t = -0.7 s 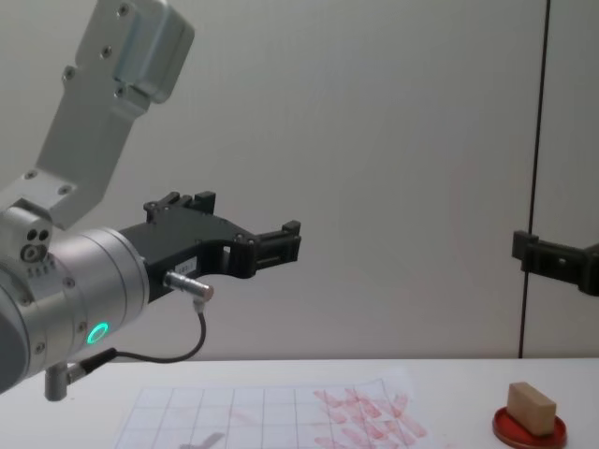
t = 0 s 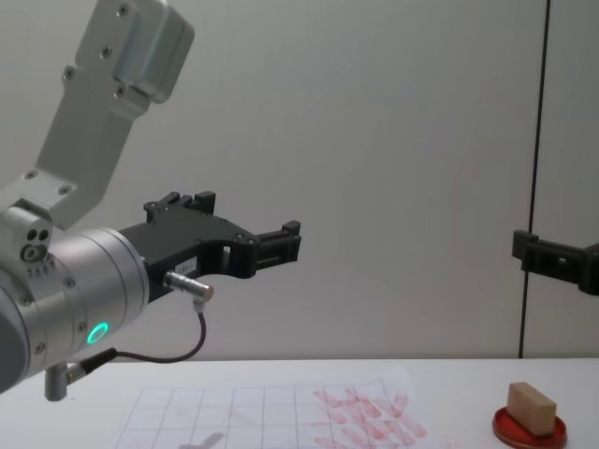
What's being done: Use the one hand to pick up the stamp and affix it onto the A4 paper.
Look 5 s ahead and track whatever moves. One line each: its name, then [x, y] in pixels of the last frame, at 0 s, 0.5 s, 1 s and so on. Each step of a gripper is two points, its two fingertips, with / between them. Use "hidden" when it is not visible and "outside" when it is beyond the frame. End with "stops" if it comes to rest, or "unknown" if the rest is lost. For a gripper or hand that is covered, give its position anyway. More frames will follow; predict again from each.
wooden block stamp: [531, 409] [531, 409] [531, 409] [531, 409] [531, 409] [531, 409] [531, 411] [532, 414] [532, 417] [534, 413] [508, 346]
right gripper: [518, 246]/[597, 234] [531, 276]/[597, 264] [543, 306]/[597, 294] [547, 335]/[597, 323] [538, 362]/[593, 350] [529, 390]/[589, 377] [526, 404]/[581, 391] [528, 407]/[569, 397] [529, 411]/[557, 403] [530, 407]/[554, 401] [507, 339]/[529, 334]

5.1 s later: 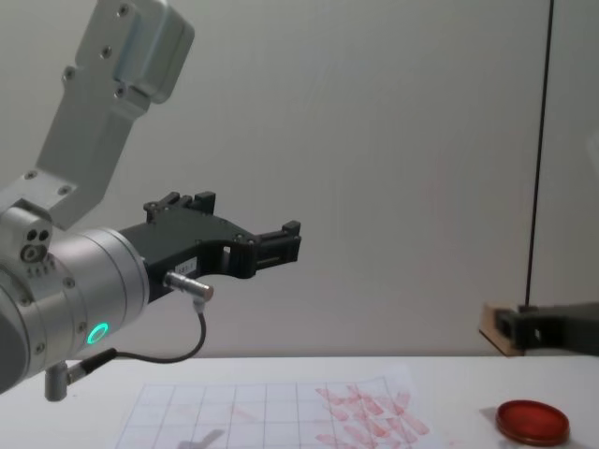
wooden block stamp: [502, 329] [448, 337] [412, 387] [383, 428] [383, 436] [383, 443] [388, 438] [411, 382] [444, 340] [511, 364] [538, 382]
right gripper: [501, 323]/[523, 317] [446, 328]/[469, 322] [410, 380]/[432, 372] [380, 424]/[402, 415] [380, 433]/[402, 427] [379, 442]/[402, 439] [384, 437]/[406, 437] [407, 379]/[429, 376] [441, 336]/[464, 330] [508, 362]/[530, 356] [532, 382]/[555, 376]

